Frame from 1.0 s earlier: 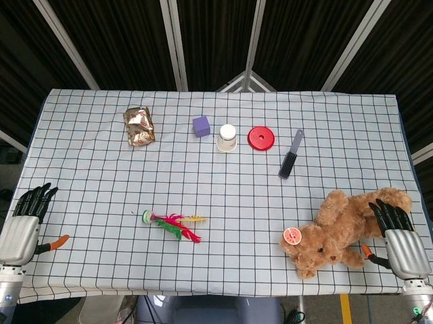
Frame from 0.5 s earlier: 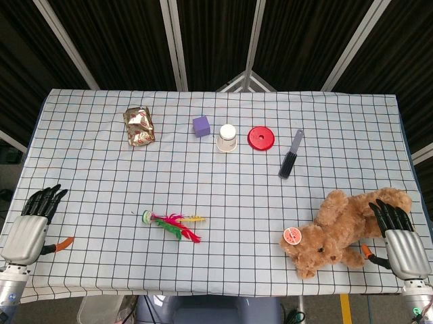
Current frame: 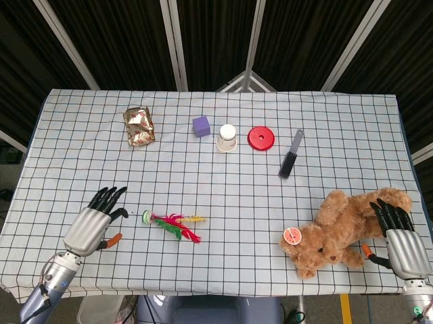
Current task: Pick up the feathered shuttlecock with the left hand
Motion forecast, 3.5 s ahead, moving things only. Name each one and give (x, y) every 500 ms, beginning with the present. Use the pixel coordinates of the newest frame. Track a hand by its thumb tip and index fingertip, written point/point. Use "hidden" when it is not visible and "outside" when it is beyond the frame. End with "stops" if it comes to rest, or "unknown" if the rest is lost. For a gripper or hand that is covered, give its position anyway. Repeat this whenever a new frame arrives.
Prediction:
colorful feathered shuttlecock: (172, 225) (172, 225) (172, 225) (171, 225) (162, 213) (145, 206) (146, 209) (137, 216)
left robot hand: (120, 235)/(127, 216) (160, 239)/(165, 225) (173, 235)/(176, 227) (173, 232)/(176, 225) (153, 218)/(154, 214) (137, 212)/(138, 208) (134, 212)/(136, 208) (134, 221)/(139, 200)

